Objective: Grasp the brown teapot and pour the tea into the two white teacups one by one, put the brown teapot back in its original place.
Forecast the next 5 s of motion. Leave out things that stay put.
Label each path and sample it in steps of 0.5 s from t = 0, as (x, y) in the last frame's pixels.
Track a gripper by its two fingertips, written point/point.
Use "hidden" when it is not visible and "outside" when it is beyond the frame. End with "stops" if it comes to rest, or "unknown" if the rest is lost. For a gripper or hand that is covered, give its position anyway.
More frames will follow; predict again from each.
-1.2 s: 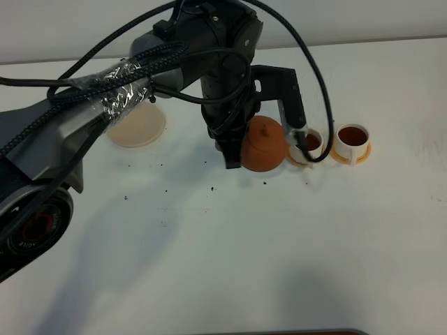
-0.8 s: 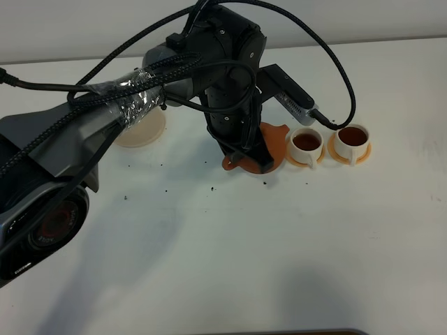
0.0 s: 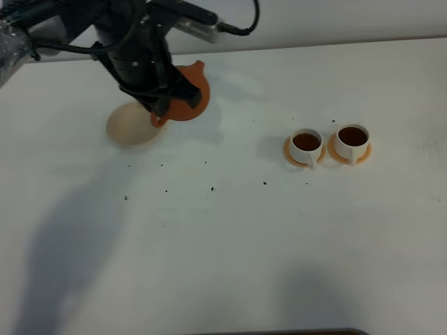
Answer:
brown teapot: (183, 94) (122, 119) (113, 117) (123, 114) (131, 112) (134, 113) stops
black robot gripper: (162, 117)/(154, 112) (107, 140)/(99, 137) (103, 141)/(95, 139) (115, 138)/(107, 136) (123, 137)/(115, 135) (127, 138)/(118, 136) (117, 144)/(105, 142) (89, 159)/(66, 154) (59, 182)/(27, 177) (21, 274)/(1, 273) outside

